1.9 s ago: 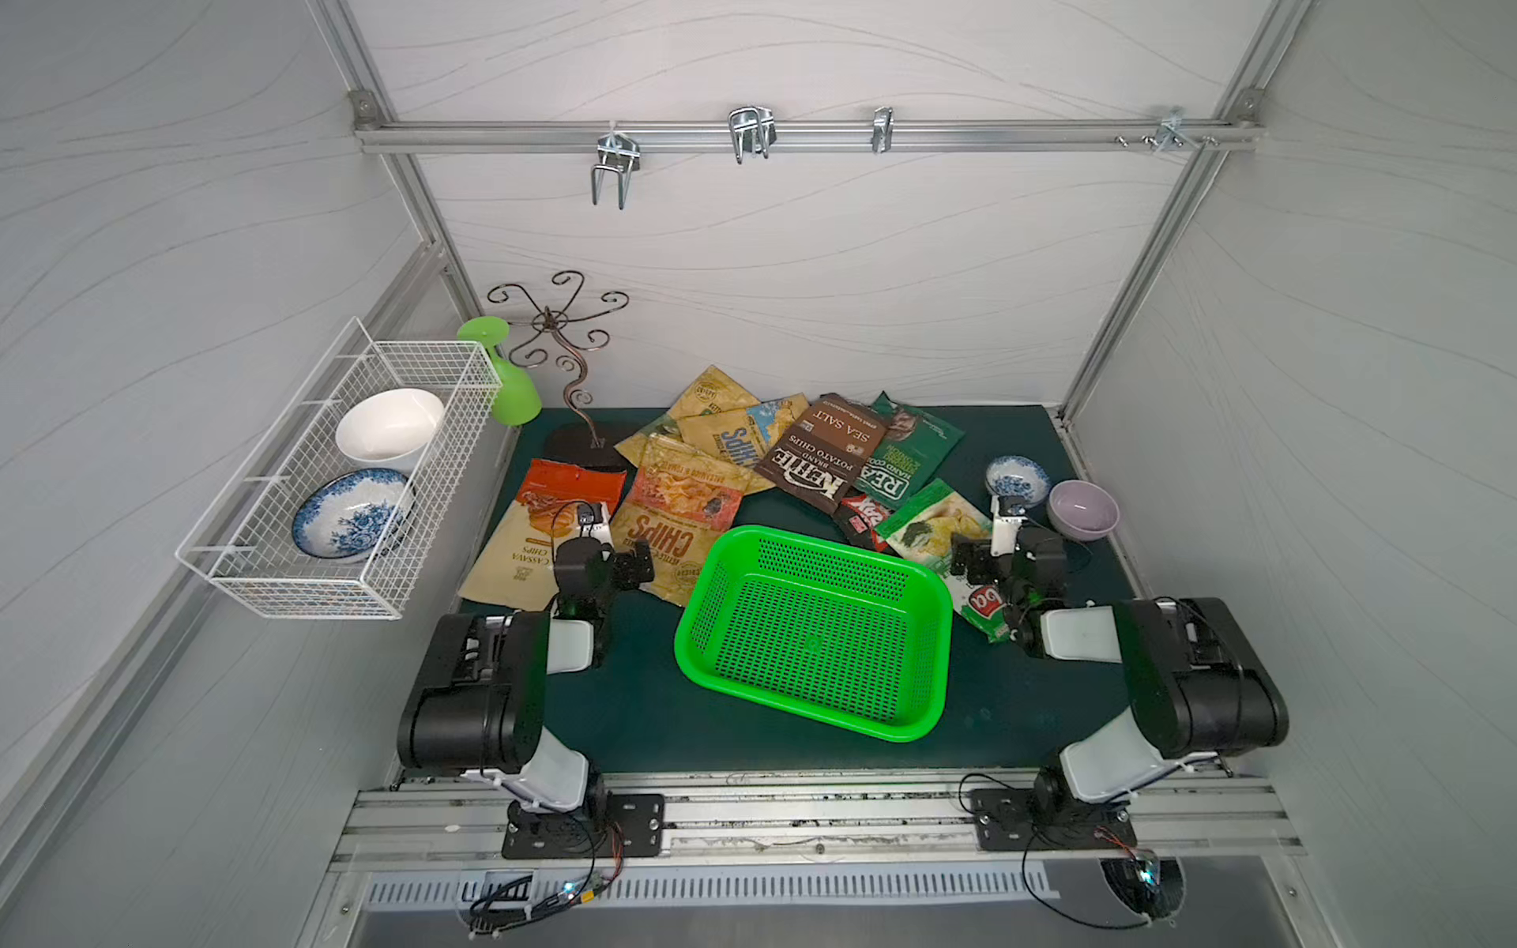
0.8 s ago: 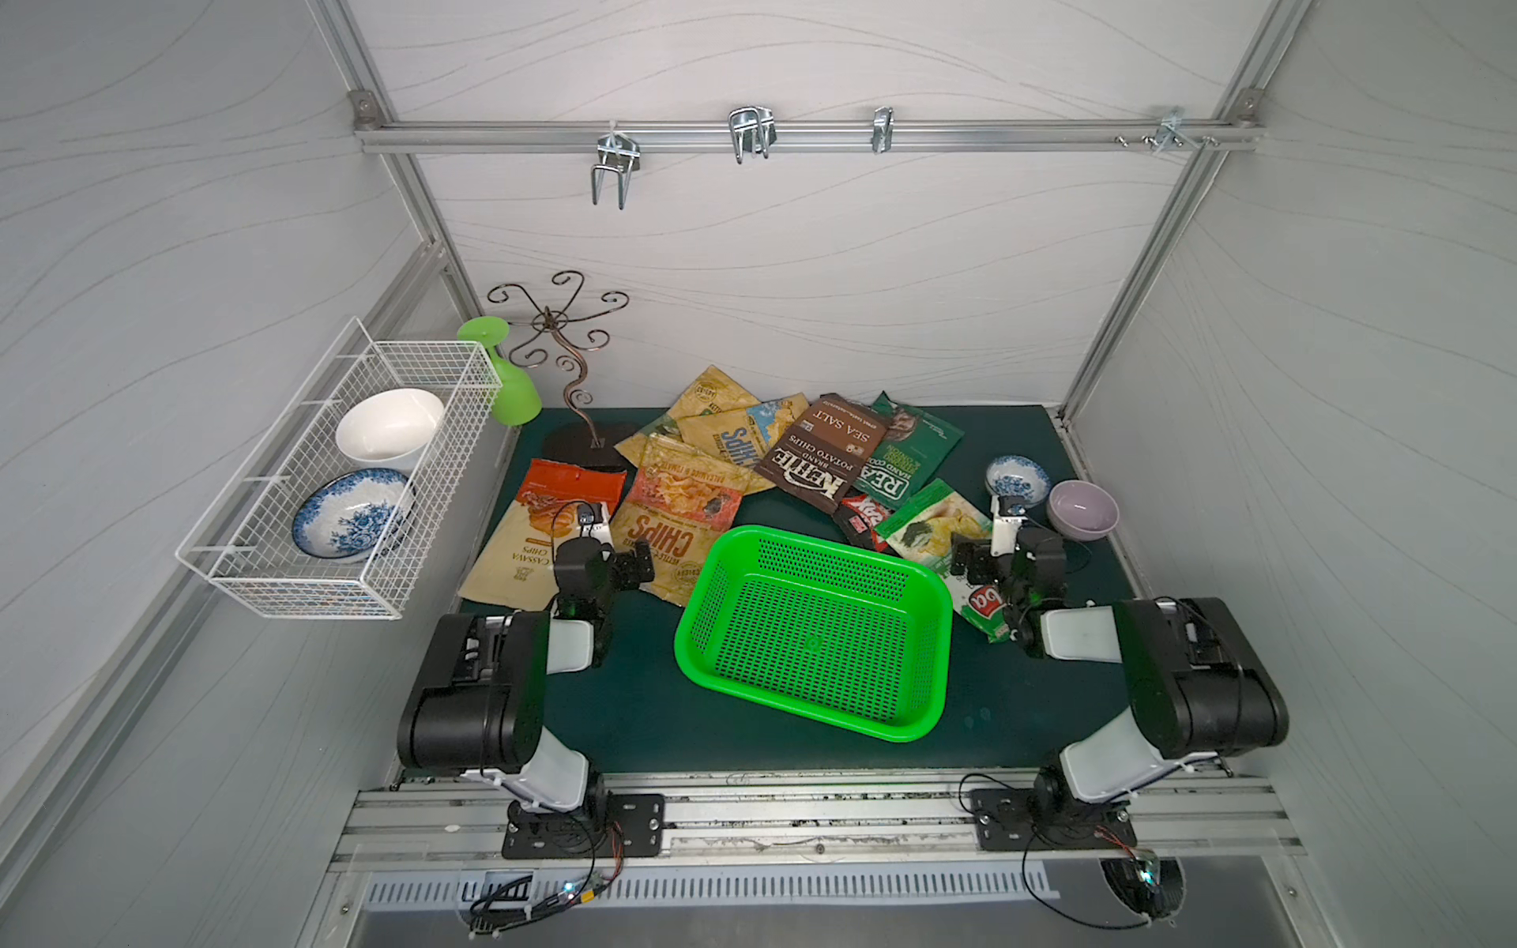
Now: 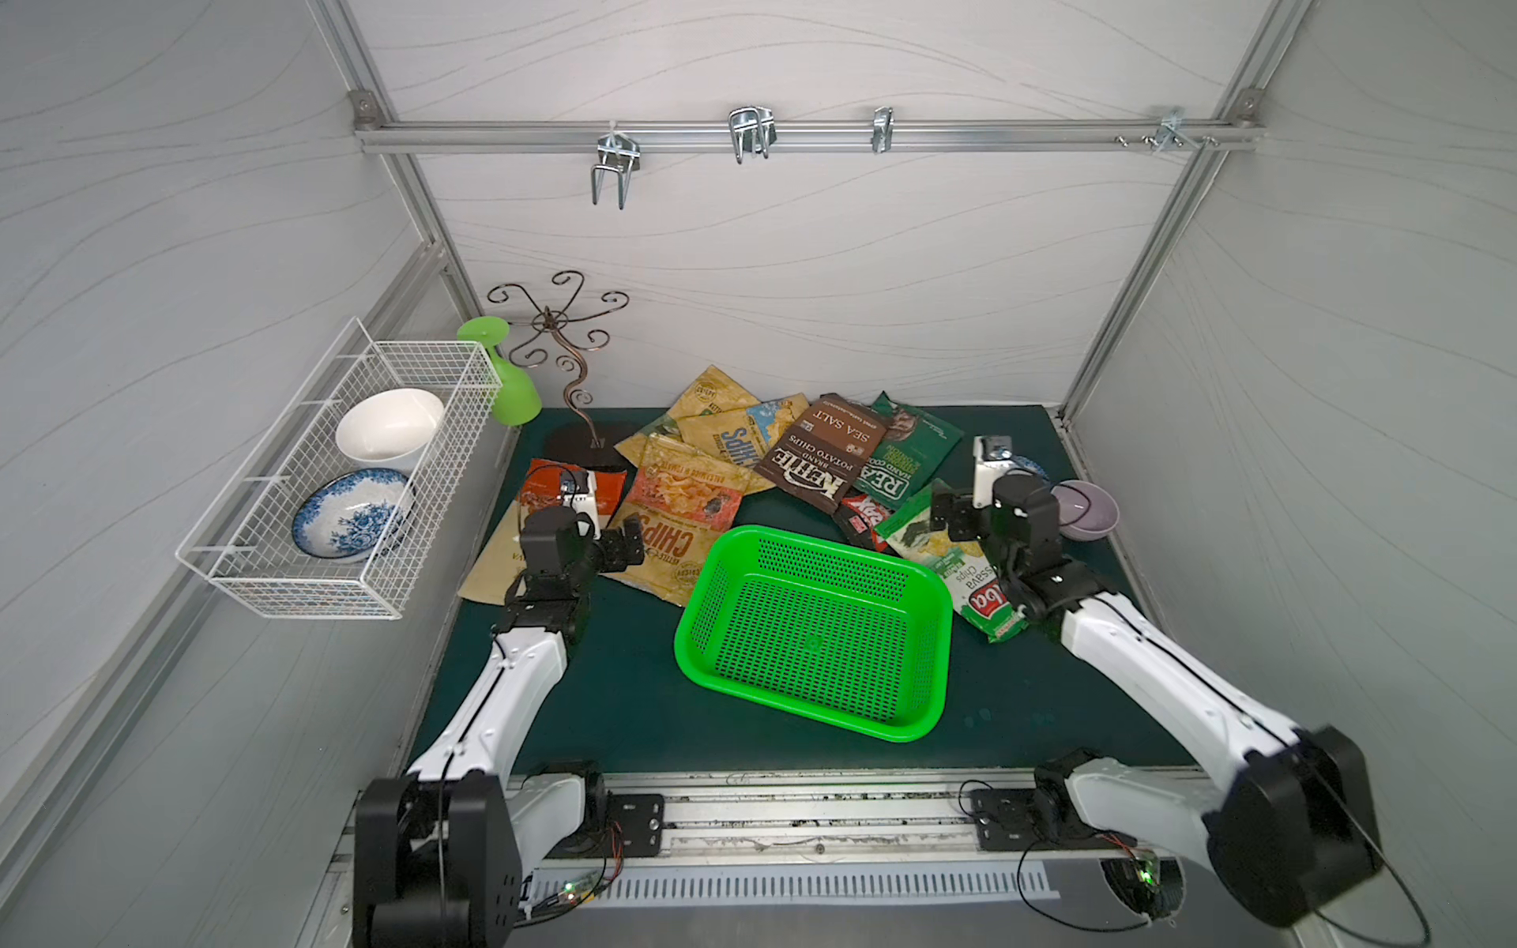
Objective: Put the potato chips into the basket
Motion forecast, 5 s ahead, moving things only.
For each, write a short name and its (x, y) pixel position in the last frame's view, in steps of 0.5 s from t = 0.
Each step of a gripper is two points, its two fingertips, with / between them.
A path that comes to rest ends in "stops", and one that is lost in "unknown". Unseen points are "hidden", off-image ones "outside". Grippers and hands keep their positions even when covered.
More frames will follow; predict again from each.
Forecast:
green and white Chuba chips bag: (967, 559) (967, 559) (967, 559) (967, 559) (967, 559) (967, 559) (967, 559) (984, 554) (1006, 535) (976, 522) (903, 580)
robot's left gripper: (580, 517)/(639, 518) (610, 575)/(665, 585) (615, 590)/(668, 599) stops
robot's right gripper: (945, 483)/(1007, 482) (981, 548)/(1035, 575) (968, 623)/(1010, 649) (1001, 616)/(1025, 653) (1012, 610)/(1029, 647) (1011, 592)/(1023, 622) (1017, 601)/(1019, 605) (1038, 575)/(1040, 578) (1057, 551)/(1059, 555) (1044, 533)/(1046, 537) (953, 592)/(956, 594)

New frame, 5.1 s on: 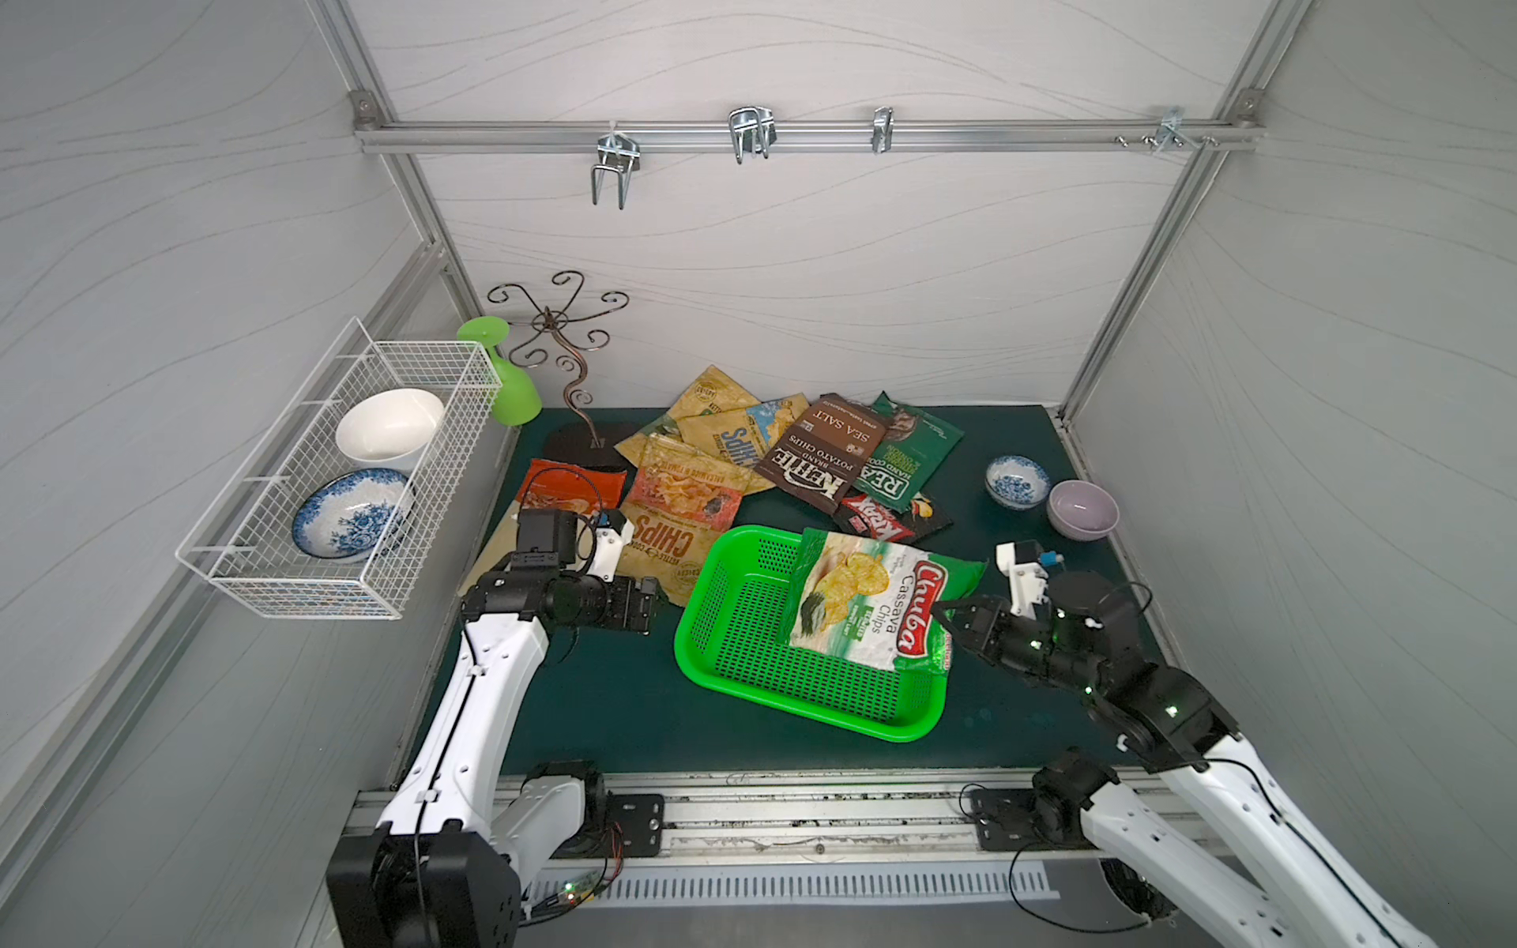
green and white Chuba chips bag: (882, 602) (819, 616) (809, 613) (815, 635) (815, 646) stops
robot's right gripper: (930, 609)/(933, 611) (864, 613)/(868, 614) (858, 613)/(862, 614) (868, 631)/(874, 633) (880, 619)/(912, 632) (934, 570)/(966, 591) (948, 552)/(972, 578) (943, 543)/(965, 570) (936, 533)/(952, 556) (929, 513)/(940, 531) (930, 522)/(931, 524)

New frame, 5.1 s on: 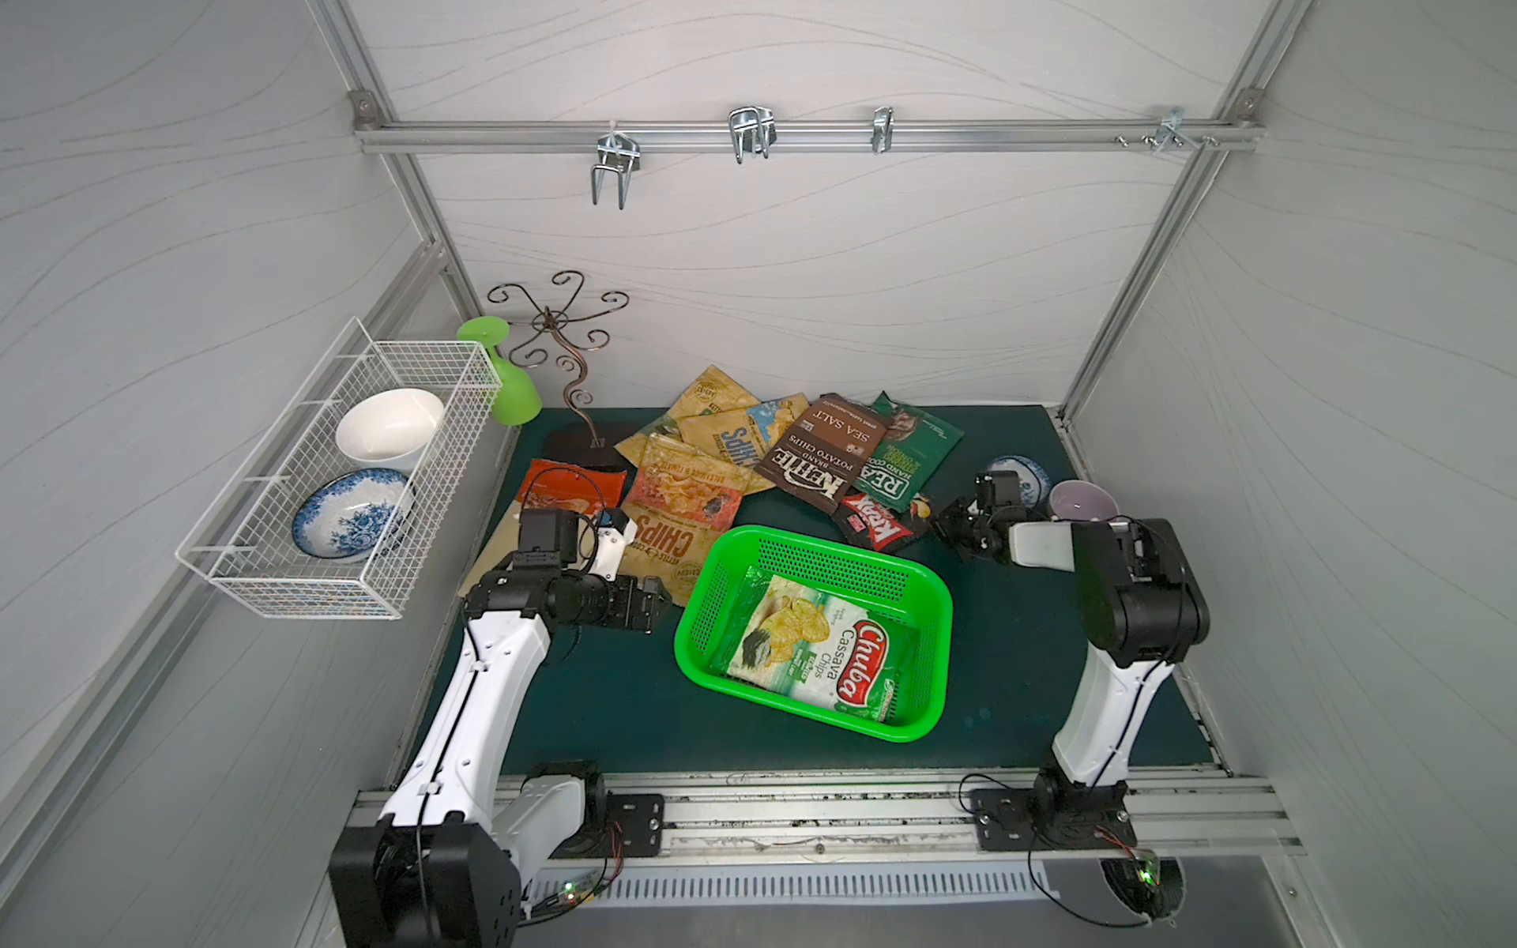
black and red Krax chips bag: (889, 517) (905, 516) (962, 502) (949, 494) (863, 541) (805, 583) (774, 606) (760, 616) (747, 626) (755, 626) (767, 624)
robot's right gripper: (930, 524)/(930, 524) (948, 500)/(948, 500) (978, 484)/(978, 484) (974, 474)/(974, 474) (884, 524)/(884, 524) (822, 564)/(822, 564) (763, 587)/(763, 587) (748, 594)/(748, 594) (752, 612)/(752, 612) (791, 590)/(791, 590) (812, 598)/(827, 603)

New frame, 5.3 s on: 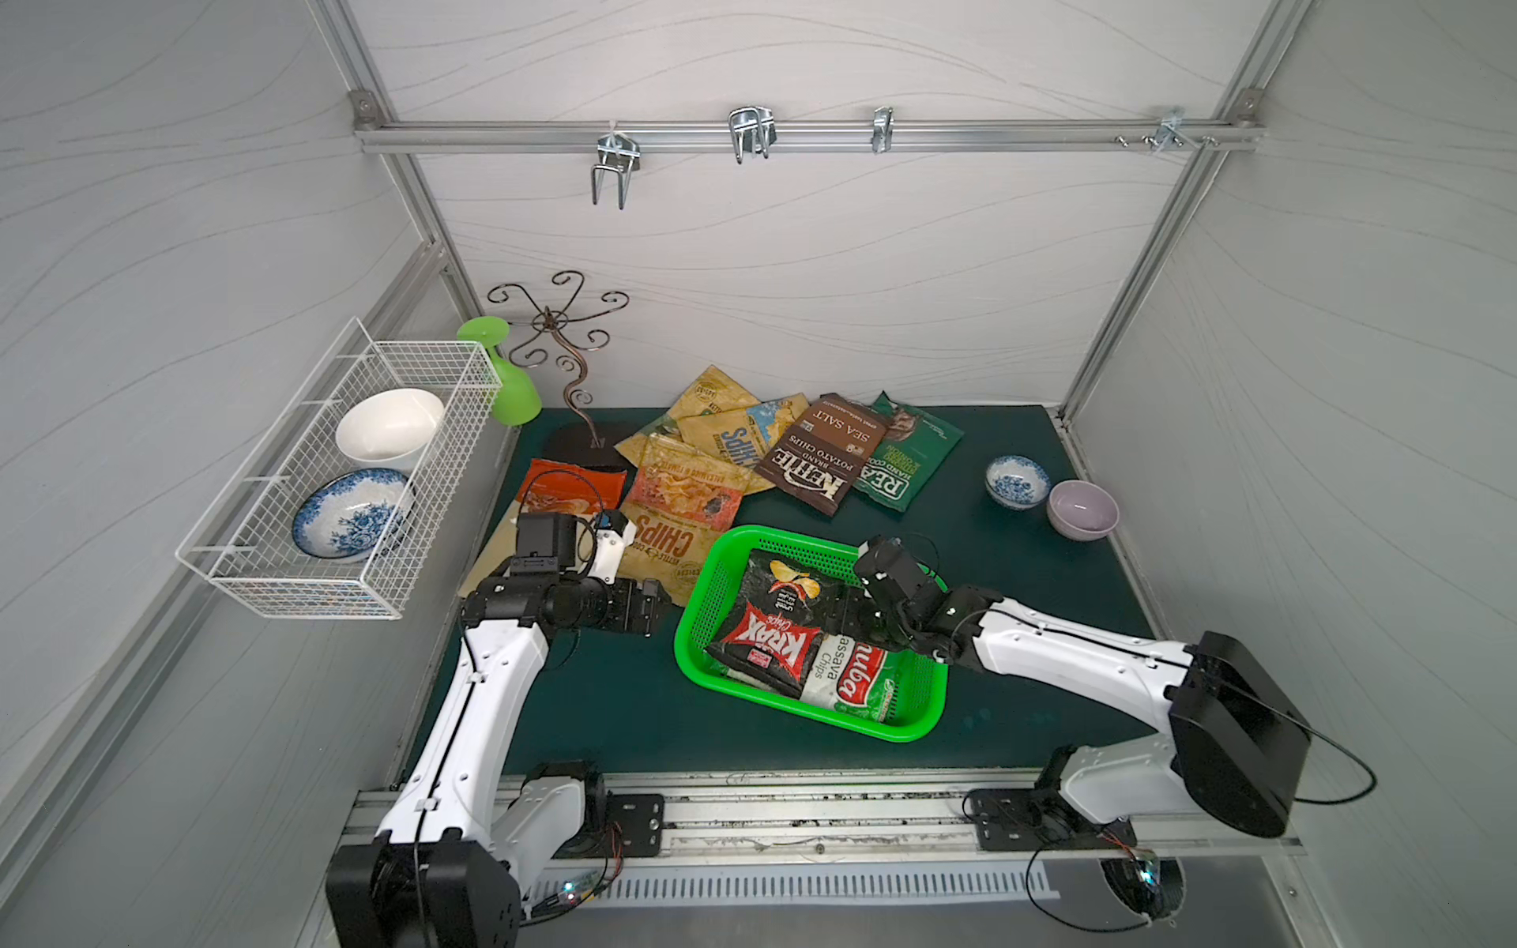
robot's right gripper: (819, 610)/(855, 619) (804, 589)/(837, 589) (760, 577)/(795, 570) (746, 603)/(781, 590) (737, 615)/(773, 603) (791, 509)/(836, 510) (894, 492)/(925, 517) (915, 502)/(935, 523) (904, 495)/(921, 514) (899, 491)/(903, 496) (910, 463)/(910, 463)

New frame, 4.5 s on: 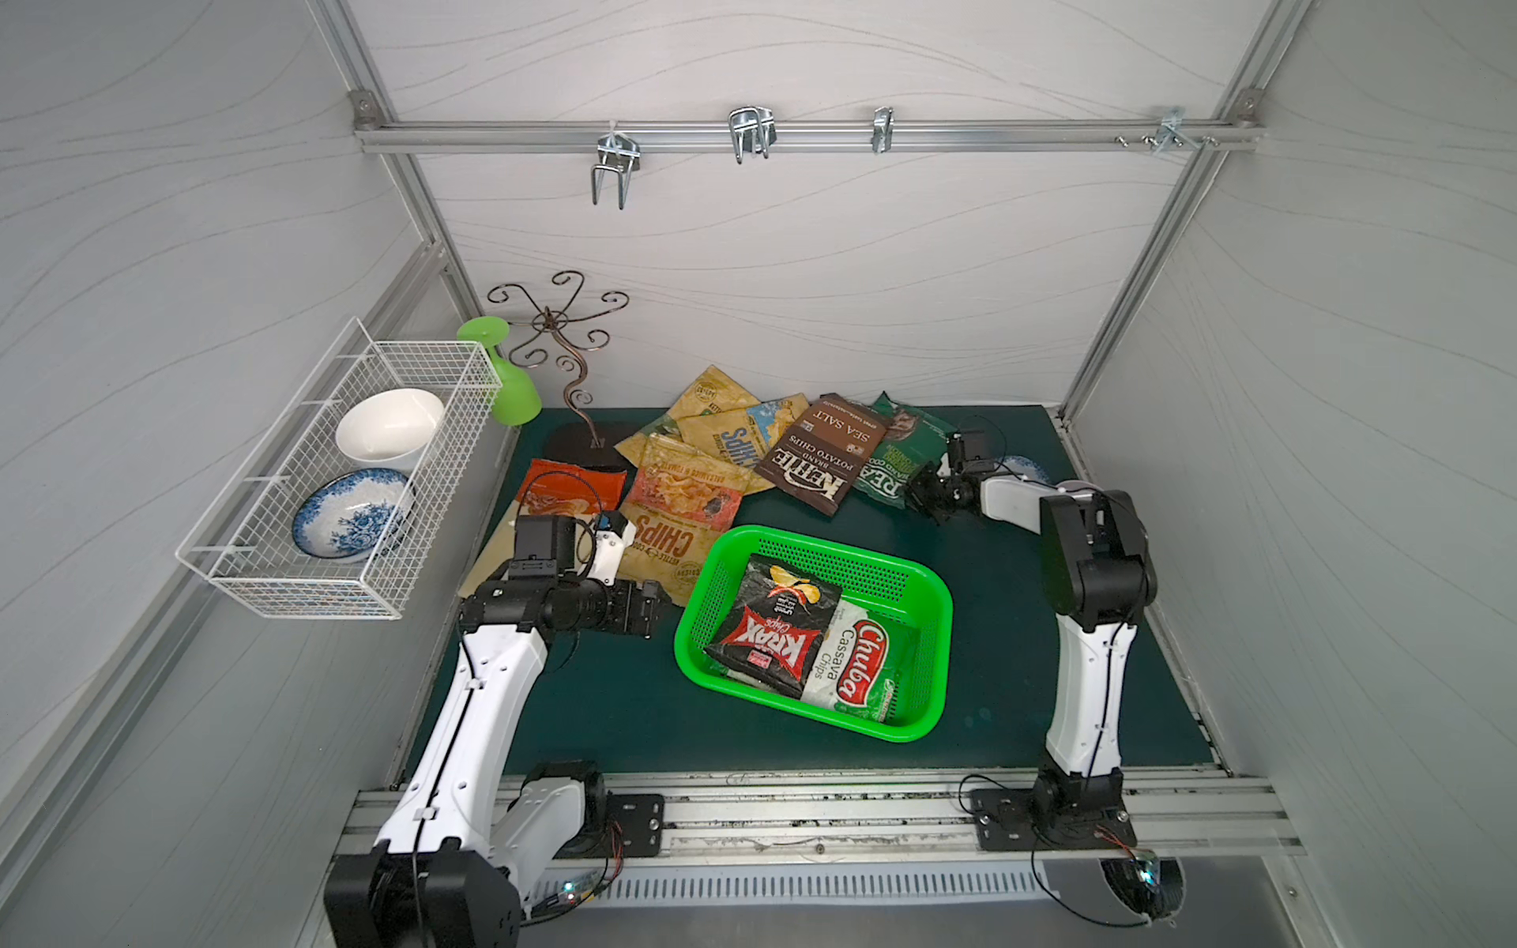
dark green Real chips bag: (898, 453) (886, 447) (892, 463) (892, 465) (844, 520) (822, 545) (849, 564) (841, 581) (820, 619) (812, 641) (808, 652)
robot's right gripper: (899, 491)/(903, 496) (910, 463)/(910, 463) (909, 425)/(910, 425) (916, 420)/(917, 420) (885, 491)/(886, 491) (860, 529)/(860, 529) (883, 543)/(883, 543) (880, 562)/(880, 562) (833, 577)/(865, 585) (803, 583)/(863, 599) (816, 566)/(870, 577)

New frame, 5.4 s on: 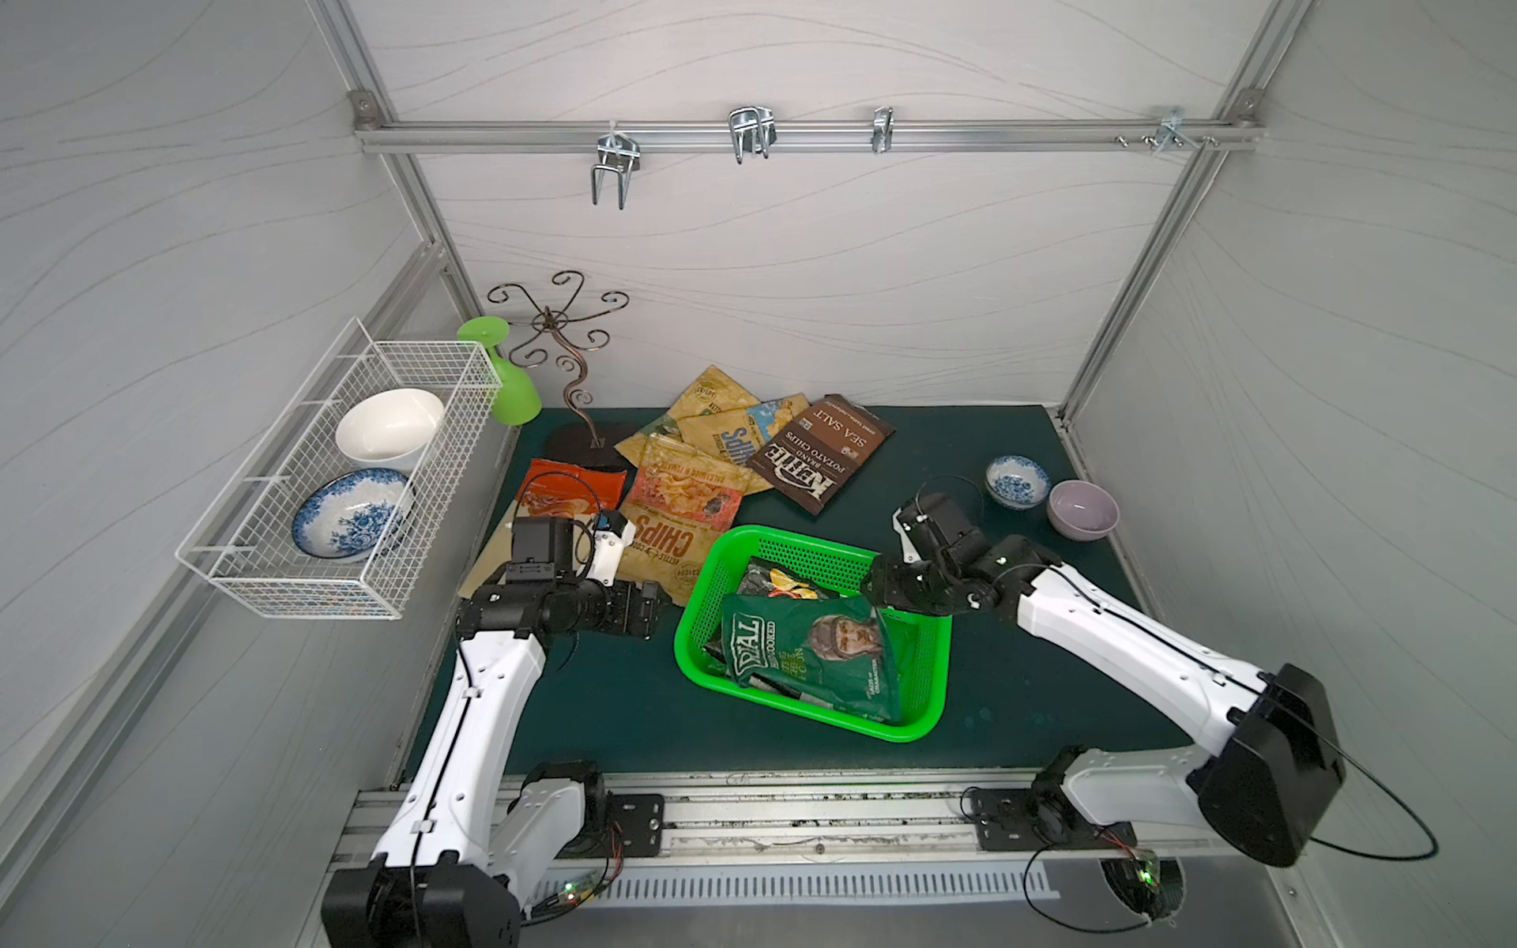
robot's left gripper: (618, 593)/(671, 603) (618, 593)/(671, 603) (618, 593)/(671, 603) (618, 593)/(671, 603) (618, 593)/(671, 603) (618, 593)/(671, 603) (618, 593)/(671, 603) (618, 593)/(671, 603) (618, 593)/(671, 604) (611, 545)/(660, 557) (591, 545)/(629, 551)
robot's right gripper: (865, 588)/(894, 592) (869, 611)/(893, 611) (872, 609)/(876, 609) (898, 587)/(898, 587) (891, 606)/(891, 606) (886, 584)/(916, 591) (854, 602)/(892, 602) (857, 619)/(897, 618) (854, 582)/(897, 578) (868, 573)/(908, 572) (867, 591)/(907, 590)

